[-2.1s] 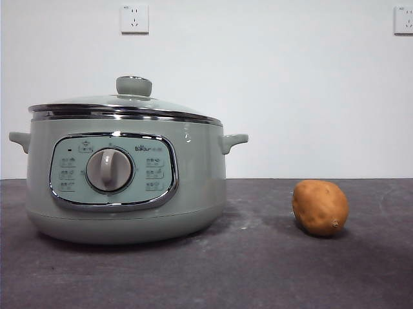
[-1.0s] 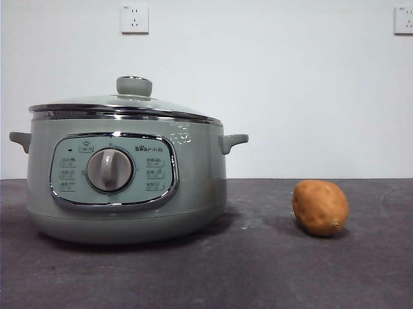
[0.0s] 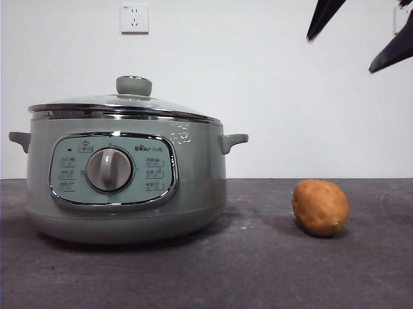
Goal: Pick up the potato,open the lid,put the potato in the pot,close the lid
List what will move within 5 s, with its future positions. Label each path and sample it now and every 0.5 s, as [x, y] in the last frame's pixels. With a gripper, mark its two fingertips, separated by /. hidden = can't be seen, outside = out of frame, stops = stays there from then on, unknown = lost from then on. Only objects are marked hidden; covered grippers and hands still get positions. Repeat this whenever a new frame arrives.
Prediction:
orange-brown potato: [321, 207] [321, 207] [328, 168] [353, 87] [377, 26] [372, 18] [361, 8] hidden [157, 119] hidden hidden
glass pot lid with knob: [127, 104] [127, 104] [127, 104] [127, 104] [127, 104] [128, 102] [130, 97] hidden hidden hidden hidden
left gripper: outside outside outside outside [125, 73]/[160, 62] [121, 88]/[156, 86] [123, 79]/[154, 78] outside outside outside outside
right gripper: [309, 40]/[370, 71] [284, 169]/[349, 180] [297, 177]/[351, 176] [322, 96]/[378, 97] [344, 36]/[406, 39] [340, 25]/[402, 29] [330, 13]/[390, 17] outside [132, 134]/[172, 136] [124, 156]/[170, 159] [114, 165]/[172, 169]

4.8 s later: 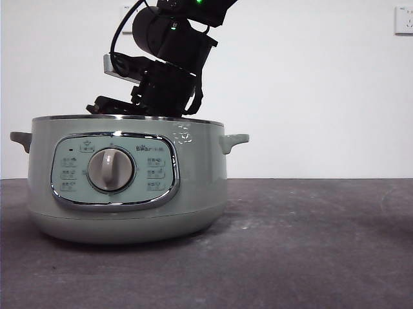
glass pot lid with knob: hidden [97, 3] [111, 44] [123, 89] [126, 103] [126, 105] [128, 106] stops
left gripper: outside outside [120, 45]/[152, 49] [120, 72]/[152, 73] [120, 91]/[154, 90] [120, 93]/[153, 92] [122, 96]/[157, 96] outside outside outside outside

